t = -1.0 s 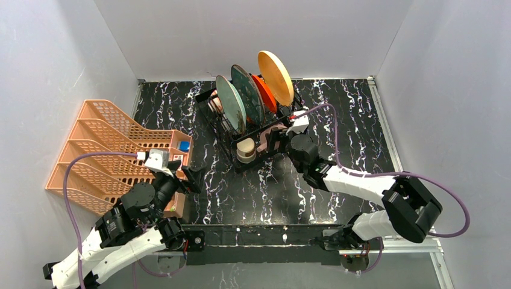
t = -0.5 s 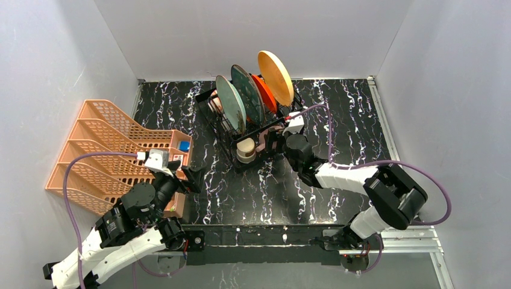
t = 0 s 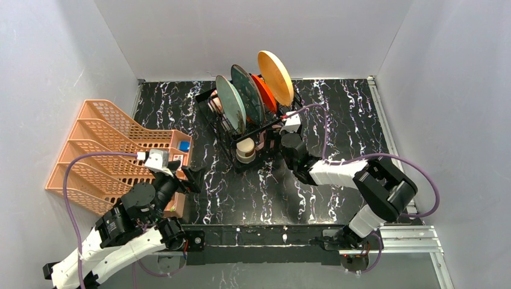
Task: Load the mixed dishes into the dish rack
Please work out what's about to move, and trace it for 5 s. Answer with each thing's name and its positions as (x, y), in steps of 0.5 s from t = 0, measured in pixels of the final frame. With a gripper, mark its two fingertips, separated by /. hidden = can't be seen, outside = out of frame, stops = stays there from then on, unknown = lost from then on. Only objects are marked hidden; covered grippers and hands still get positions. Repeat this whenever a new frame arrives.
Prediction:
robot's left gripper: (181, 160)/(206, 165) (181, 161)/(206, 166) (181, 161)/(206, 166) (182, 161)/(206, 166) (182, 160)/(207, 165) (187, 161)/(213, 165) (204, 157)/(229, 159) (210, 155)/(233, 154) (216, 151)/(235, 150) (221, 147)/(226, 146) (224, 144)/(224, 144)
robot's right gripper: (266, 133)/(285, 130) (266, 131)/(285, 129) (264, 132)/(285, 129) (268, 129)/(289, 127) (280, 138)/(301, 136) (303, 145)/(326, 149) (300, 134)/(324, 135) (293, 127)/(312, 125) (288, 122)/(303, 121) (284, 116)/(293, 115) (289, 111)/(289, 111)

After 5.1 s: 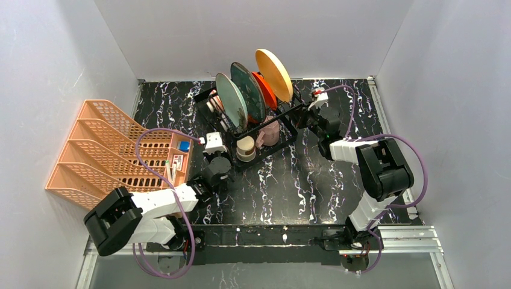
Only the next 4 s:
black wire dish rack: (248, 124) (255, 126) (272, 134) (272, 137) (260, 133) (253, 131) stops
pink mug: (268, 133) (273, 138) (285, 151) (283, 157) (270, 155) (263, 153) stops
cream and brown cup: (246, 149) (248, 152) (258, 163) (255, 166) (241, 161) (234, 157) stops
yellow plate: (274, 75) (283, 82) (300, 96) (299, 104) (282, 103) (270, 102) stops
red-orange plate: (263, 92) (270, 97) (286, 109) (284, 116) (269, 115) (261, 113) stops
dark teal plate: (248, 93) (254, 97) (269, 109) (266, 113) (252, 108) (243, 105) stops
light green plate: (232, 102) (236, 105) (250, 115) (247, 117) (232, 111) (224, 107) stops
salmon patterned cup: (218, 102) (226, 103) (242, 108) (246, 110) (240, 107) (235, 104) stops
robot's left gripper: (224, 144)/(225, 144) (226, 142)/(226, 142) (231, 144)/(231, 144) (227, 153)/(228, 153) (215, 154)/(216, 154) (201, 153)/(215, 151) (191, 151)/(210, 150) (185, 153)/(212, 155) (180, 158)/(206, 160)
robot's right gripper: (289, 111)/(289, 111) (297, 118)/(297, 118) (312, 134)/(312, 134) (309, 146)/(309, 146) (297, 143)/(297, 143) (290, 145)/(304, 146) (299, 148)/(321, 149) (314, 145)/(336, 152) (324, 145)/(347, 151)

